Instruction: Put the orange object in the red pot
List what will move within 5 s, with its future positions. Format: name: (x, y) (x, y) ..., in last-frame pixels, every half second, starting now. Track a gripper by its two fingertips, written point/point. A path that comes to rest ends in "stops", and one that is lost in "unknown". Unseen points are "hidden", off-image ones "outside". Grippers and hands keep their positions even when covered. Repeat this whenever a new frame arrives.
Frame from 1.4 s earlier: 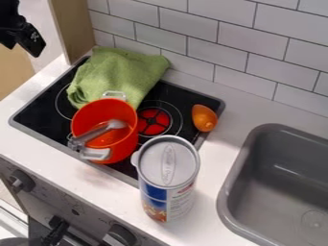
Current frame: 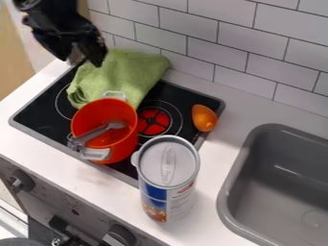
orange toy chicken drumstick: (204, 118) (204, 118) (204, 118) (201, 118) (198, 118) (185, 109) (168, 94) (149, 94) (130, 105) (110, 115) (109, 123)
black robot gripper: (63, 59)/(98, 65) (115, 82)/(154, 86) (158, 103)/(202, 106) (169, 114)/(211, 117) (175, 124)/(216, 127) (165, 117)/(204, 119) (151, 100)/(185, 100) (134, 98)/(166, 98) (114, 106)/(146, 109) (94, 114)/(127, 119) (77, 104)/(111, 110)

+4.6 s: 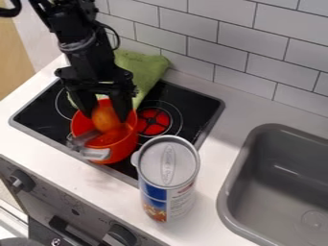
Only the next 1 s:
orange toy chicken drumstick: (106, 118) (110, 124) (114, 131)
black robot gripper: (90, 116)/(123, 121) (74, 101)/(107, 107) (58, 87)/(92, 93)

